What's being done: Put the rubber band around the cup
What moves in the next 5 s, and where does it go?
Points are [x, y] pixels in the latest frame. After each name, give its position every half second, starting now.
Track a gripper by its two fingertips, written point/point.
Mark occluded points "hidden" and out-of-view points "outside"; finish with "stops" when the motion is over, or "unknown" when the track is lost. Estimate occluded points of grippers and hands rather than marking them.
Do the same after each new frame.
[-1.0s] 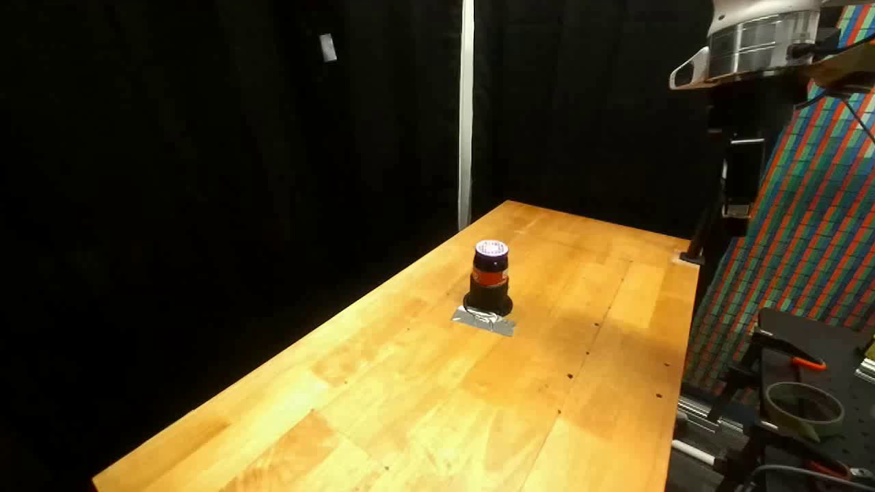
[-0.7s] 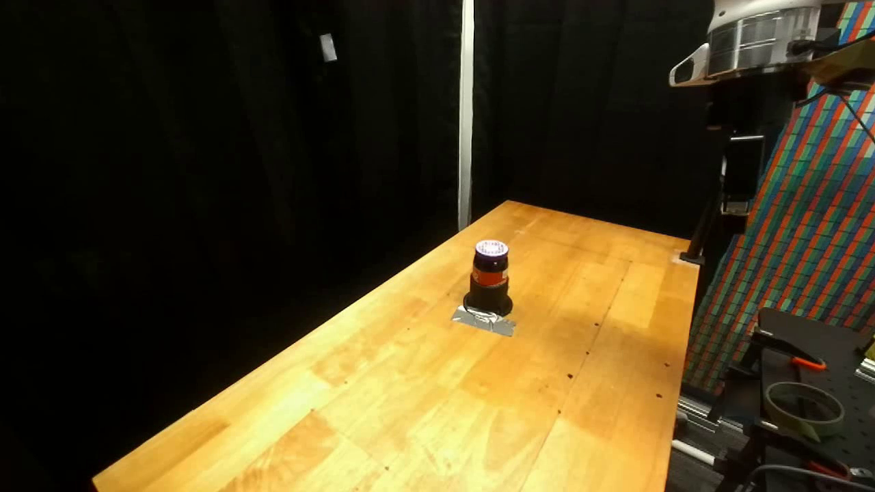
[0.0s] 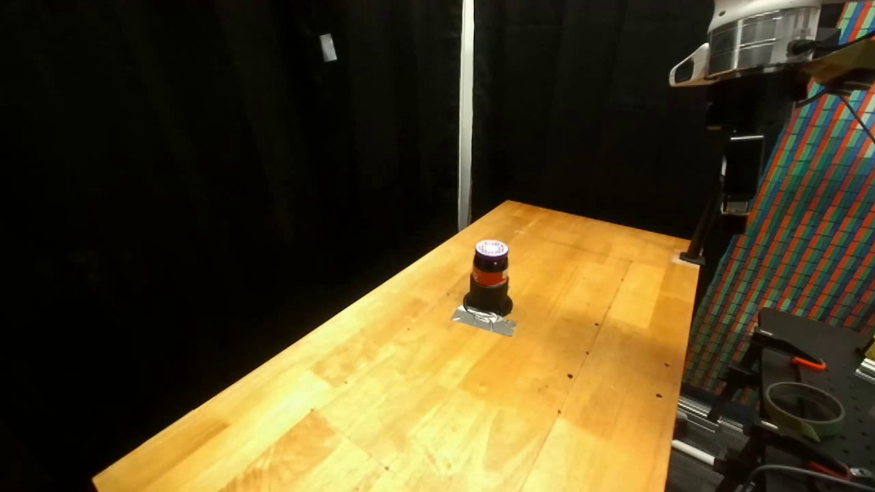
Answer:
thin rubber band: [734, 221] [734, 221] [719, 222] [652, 227] [557, 233] [488, 238] [480, 240] [482, 243] [492, 250] [502, 255] [504, 260]
gripper: [729, 217]/[730, 231] [729, 217]/[730, 231] [729, 218]/[730, 233] [655, 221]/[647, 236] [558, 220]/[541, 241] [507, 226]/[484, 245] [490, 229]/[466, 245] [491, 241]/[465, 256] [502, 251]/[475, 265] [521, 259]/[494, 274] [523, 267]/[497, 282]

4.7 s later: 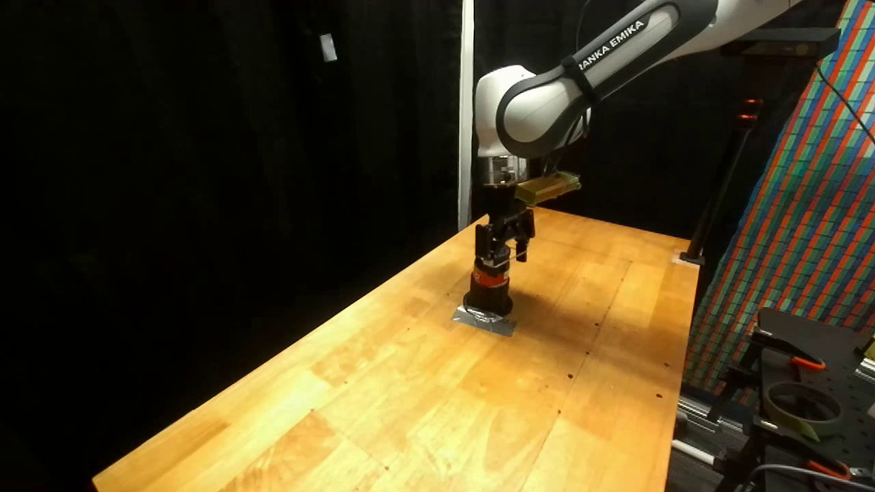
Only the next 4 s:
gripper: [521, 261]/[495, 276] [523, 269]/[497, 284] [528, 277]/[512, 287] [533, 285]/[530, 287] [528, 278]/[525, 279] [532, 268]/[530, 269] [529, 265]/[527, 266] [526, 255]/[524, 256] [527, 253]/[520, 254]

